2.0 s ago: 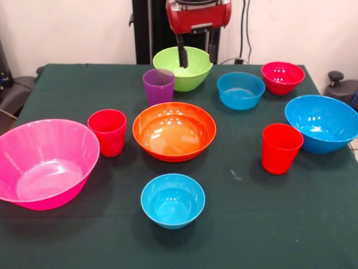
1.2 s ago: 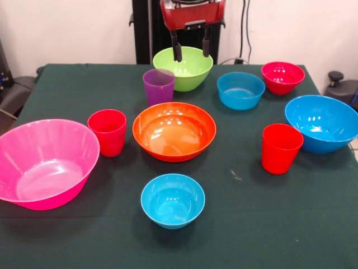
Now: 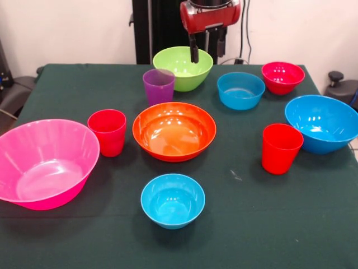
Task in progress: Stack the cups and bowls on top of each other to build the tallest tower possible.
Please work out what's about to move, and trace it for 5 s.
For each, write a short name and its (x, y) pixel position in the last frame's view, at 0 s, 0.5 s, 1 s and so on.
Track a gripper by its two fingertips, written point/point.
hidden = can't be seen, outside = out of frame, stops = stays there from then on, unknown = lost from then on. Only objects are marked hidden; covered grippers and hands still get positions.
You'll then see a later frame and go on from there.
gripper: (220, 56)/(201, 60) (220, 58)/(201, 63) (226, 58)/(207, 64) (230, 53)/(210, 59) (212, 30)/(191, 36) (208, 20)/(189, 28) (213, 24)/(195, 31) (216, 36)/(200, 43) (219, 45)/(205, 53) (224, 54)/(211, 62) (229, 59)/(219, 68)

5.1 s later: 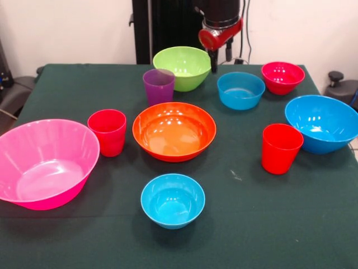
gripper: (230, 60)/(219, 69) (229, 69)/(219, 77) (220, 78)/(209, 85) (207, 81)/(195, 88) (206, 81)/(192, 87) (206, 81)/(192, 86) (207, 80)/(192, 85) (216, 78)/(201, 84) (227, 68)/(212, 74) (232, 65)/(218, 71) (239, 67)/(225, 73)

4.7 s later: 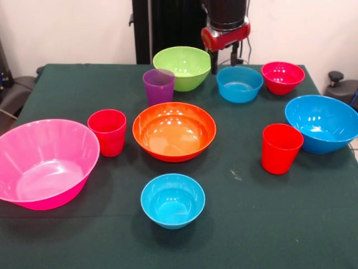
gripper: (234, 65)/(220, 71) (241, 68)/(227, 75) (243, 70)/(231, 77) (238, 69)/(226, 77) (236, 70)/(223, 77) (233, 70)/(220, 77) (233, 73)/(220, 79) (234, 78)/(222, 85) (233, 80)/(221, 87) (228, 79)/(216, 86) (227, 81)/(216, 88)

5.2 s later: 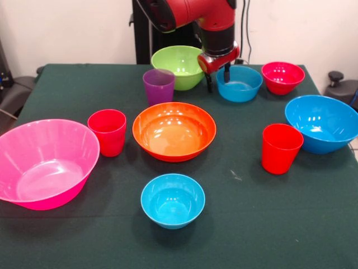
translucent blue bowl: (239, 83) (239, 83) (239, 80) (239, 78) (240, 77) (238, 79) (236, 73) (239, 67) (236, 72) (231, 87) (227, 101)
gripper: (227, 81)/(216, 88) (227, 81)/(216, 88) (226, 82)/(217, 88) (224, 86)/(224, 86) (224, 86)/(224, 86) (222, 88)/(222, 88) (218, 82)/(218, 82) (220, 75)/(220, 75) (216, 80)/(216, 80) (210, 95)/(210, 95) (205, 110)/(205, 110)

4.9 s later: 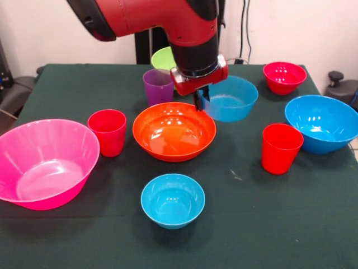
translucent blue bowl: (228, 99) (222, 112) (215, 126) (205, 139) (191, 159) (177, 171) (171, 165) (154, 129) (139, 113) (136, 123) (146, 137)
small glossy blue bowl: (173, 201) (173, 201) (173, 201) (173, 201) (164, 215) (157, 230) (155, 234) stops
shallow orange bowl: (174, 132) (174, 132) (174, 132) (174, 132) (178, 130) (190, 130) (196, 131) stops
gripper: (206, 108)/(206, 108) (200, 121)/(200, 121) (193, 136)/(193, 136) (184, 150)/(184, 150) (169, 171)/(169, 171) (156, 188)/(156, 188) (152, 185)/(152, 185) (132, 145)/(132, 145) (115, 125)/(115, 125) (112, 139)/(112, 139) (122, 154)/(122, 154)

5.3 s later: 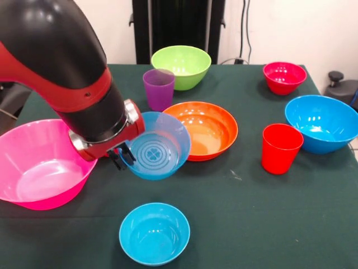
translucent blue bowl: (154, 146) (157, 159) (158, 174) (156, 186) (150, 194) (149, 203) (157, 209) (164, 211) (165, 212) (163, 214) (157, 217)
gripper: (132, 164)/(132, 164) (135, 178)/(135, 178) (137, 198)/(137, 198) (135, 212)/(135, 212) (125, 217)/(125, 217) (124, 227)/(124, 227) (140, 234)/(140, 234) (145, 236)/(145, 236) (147, 239)/(147, 239) (145, 241)/(145, 241) (139, 244)/(139, 244)

